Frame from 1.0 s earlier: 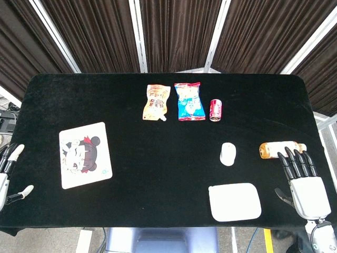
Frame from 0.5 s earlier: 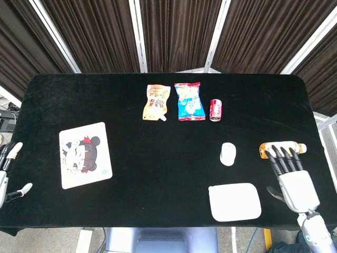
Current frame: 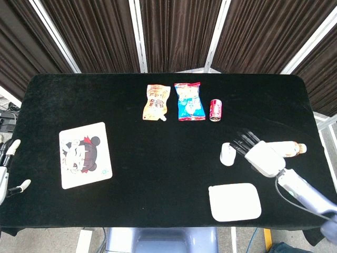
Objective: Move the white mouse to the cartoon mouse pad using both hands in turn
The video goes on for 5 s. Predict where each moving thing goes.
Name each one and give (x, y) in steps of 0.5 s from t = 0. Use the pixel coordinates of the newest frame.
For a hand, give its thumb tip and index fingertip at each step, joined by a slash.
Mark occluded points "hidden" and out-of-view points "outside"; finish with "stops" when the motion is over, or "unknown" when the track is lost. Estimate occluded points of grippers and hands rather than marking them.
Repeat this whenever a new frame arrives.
white computer mouse: (228, 154) (228, 154) (228, 154) (229, 155) (205, 158) (173, 167) (162, 173) stops
left robot hand: (29, 181)/(19, 140) (27, 177)/(16, 138) (26, 176)/(15, 137) (28, 176)/(17, 137) (31, 177)/(19, 137) (29, 175)/(18, 135) (28, 175)/(16, 134) (38, 175)/(33, 135) (84, 170)/(95, 137) (147, 164)/(151, 146) (165, 167)/(172, 151)
right robot hand: (249, 166)/(231, 144) (232, 163)/(217, 153) (230, 161)/(215, 155) (235, 161)/(219, 156) (212, 163)/(193, 161) (180, 174)/(160, 176) (169, 179)/(148, 181) (185, 175)/(164, 167) (244, 166)/(230, 140) (268, 175)/(269, 140) (276, 174)/(282, 138)

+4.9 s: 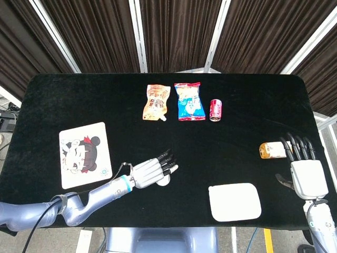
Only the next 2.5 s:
white computer mouse: (162, 173) (162, 173) (161, 172) (138, 162) (85, 153) (81, 158)
left robot hand: (164, 167)/(171, 150) (166, 170)/(177, 154) (155, 172)/(171, 162) (132, 162)/(148, 154) (78, 152)/(96, 145) (79, 164)/(96, 158)
right robot hand: (276, 175)/(281, 138) (278, 172)/(285, 135) (279, 172)/(286, 134) (276, 174)/(282, 137) (270, 175)/(273, 139) (271, 174)/(275, 138)

